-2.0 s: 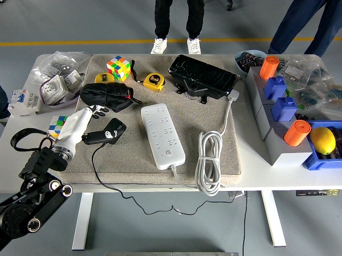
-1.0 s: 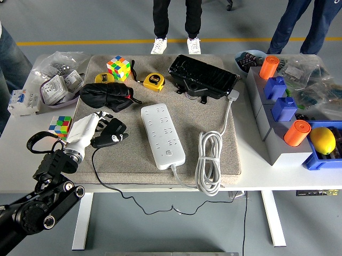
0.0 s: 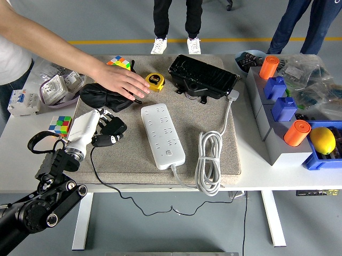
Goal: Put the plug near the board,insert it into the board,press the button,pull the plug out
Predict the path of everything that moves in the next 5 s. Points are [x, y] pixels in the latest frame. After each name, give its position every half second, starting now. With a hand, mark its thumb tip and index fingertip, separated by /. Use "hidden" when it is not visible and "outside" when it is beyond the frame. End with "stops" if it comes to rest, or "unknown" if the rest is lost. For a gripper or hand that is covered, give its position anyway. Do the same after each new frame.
black power adapter plug: [114, 129] [126, 123] [146, 122] [146, 128] [145, 130] [144, 131] stops
five-fingered robot hand: [123, 136]/[113, 117] [135, 131]/[125, 109] [153, 132]/[148, 108] [153, 138]/[149, 114] [152, 140]/[148, 116] [150, 141]/[146, 118] [149, 141]/[146, 118] [149, 142]/[146, 118] [150, 140]/[148, 116] [155, 134]/[151, 110] [160, 135]/[155, 110]
human hand on the right: [134, 75]/[150, 85] [142, 89]/[157, 102] stops

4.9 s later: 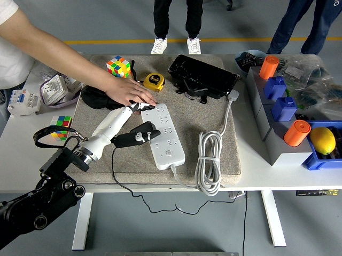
five-fingered robot hand: [160, 132]/[155, 107] [158, 146]/[153, 122] [160, 149]/[155, 125] [163, 151]/[158, 127] [166, 149]/[162, 126] [169, 149]/[165, 127] [171, 146]/[167, 125] [177, 141]/[174, 120] [180, 157]/[178, 133] [169, 181]/[176, 153] [161, 182]/[173, 153]
human hand on the right: [142, 89]/[157, 102] [142, 89]/[157, 102] [142, 89]/[157, 102] [142, 89]/[157, 102] [142, 89]/[157, 102] [142, 89]/[156, 102] [141, 95]/[155, 111] [144, 98]/[155, 113] [145, 99]/[155, 114] [146, 103]/[147, 119] [146, 104]/[146, 121]
human hand on the left: outside outside outside outside outside outside [62, 47]/[60, 52] outside outside [68, 52]/[63, 55] [68, 51]/[63, 55]

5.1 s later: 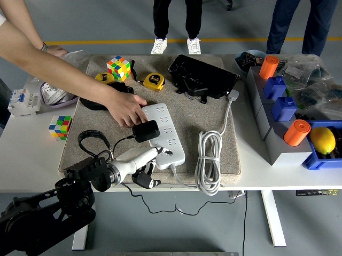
five-fingered robot hand: [160, 182]/[172, 153] [158, 181]/[169, 151] [159, 182]/[171, 152] [164, 174]/[175, 143] [173, 150]/[178, 121] [168, 119]/[165, 106] [152, 106]/[153, 99] [151, 104]/[153, 98] [153, 104]/[153, 98] [167, 113]/[167, 103] [177, 149]/[182, 124]
human hand on the right: [146, 104]/[147, 121] [146, 103]/[147, 121] [147, 103]/[148, 121] [147, 102]/[152, 116] [146, 97]/[159, 106] [144, 94]/[157, 102] outside [145, 94]/[159, 105] stops

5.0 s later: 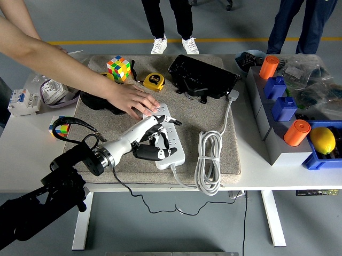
five-fingered robot hand: [177, 149]/[182, 124] [171, 168]/[179, 145] [166, 176]/[175, 153] [163, 175]/[172, 153] [162, 175]/[172, 153] [161, 177]/[172, 154] [170, 164]/[178, 139] [179, 148]/[181, 119] [180, 141]/[175, 110] [173, 138]/[166, 107] [164, 139]/[158, 110]

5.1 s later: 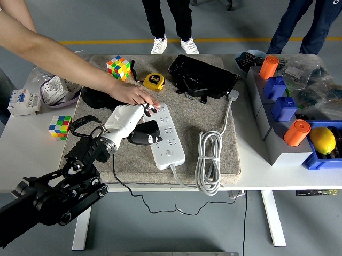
black power adapter plug: [146, 131] [146, 131] [146, 130] [147, 130] [148, 129] [147, 128] [149, 125] [132, 121] [117, 125] [114, 127] [114, 128]
five-fingered robot hand: [162, 139]/[157, 111] [160, 136]/[151, 118] [160, 137]/[151, 118] [161, 136]/[153, 118] [161, 134]/[155, 117] [161, 132]/[154, 116] [161, 127]/[154, 112] [143, 121]/[135, 106] [127, 124]/[119, 110] [124, 126]/[118, 111] [125, 124]/[117, 104]
human hand on the right: [146, 93]/[160, 106] [148, 95]/[160, 106] [148, 95]/[160, 106] [148, 96]/[160, 106] [148, 96]/[160, 106] [148, 96]/[160, 106] [148, 96]/[160, 106] [147, 90]/[159, 102] [112, 57]/[122, 70] outside outside
human hand on the left: [67, 52]/[62, 56] [66, 52]/[60, 57] [66, 52]/[60, 57] [66, 52]/[60, 57] [66, 52]/[60, 57] [66, 52]/[60, 57] [66, 52]/[60, 57] [66, 52]/[60, 57] [66, 52]/[60, 57] [65, 45]/[61, 54] [63, 39]/[61, 52]

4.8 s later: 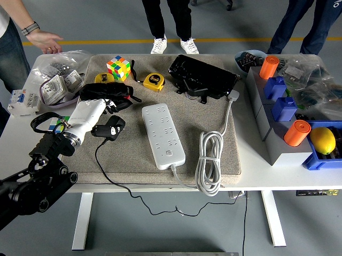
five-fingered robot hand: [123, 127]/[117, 110] [129, 119]/[116, 94] [98, 87]/[84, 75] [80, 89]/[67, 79] [74, 87]/[61, 79] [74, 89]/[62, 82] [74, 91]/[61, 85] [72, 94]/[60, 88] [73, 92]/[62, 86] stops

